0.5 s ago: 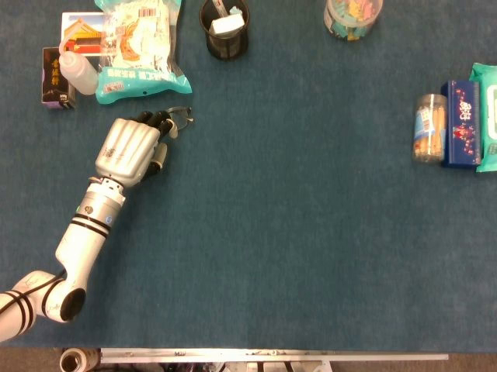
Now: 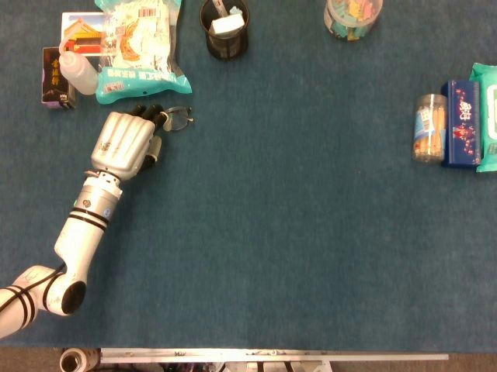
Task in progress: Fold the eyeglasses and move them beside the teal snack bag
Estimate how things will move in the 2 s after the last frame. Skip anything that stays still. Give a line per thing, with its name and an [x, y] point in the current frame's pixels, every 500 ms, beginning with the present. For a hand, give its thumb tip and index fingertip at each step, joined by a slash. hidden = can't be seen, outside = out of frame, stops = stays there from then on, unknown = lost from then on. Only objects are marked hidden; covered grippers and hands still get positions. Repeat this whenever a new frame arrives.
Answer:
white five-fingered robot hand: [157, 138]/[167, 129] [155, 142]/[165, 133] [148, 136]/[160, 126] [76, 131]/[89, 106] [6, 172]/[12, 143]

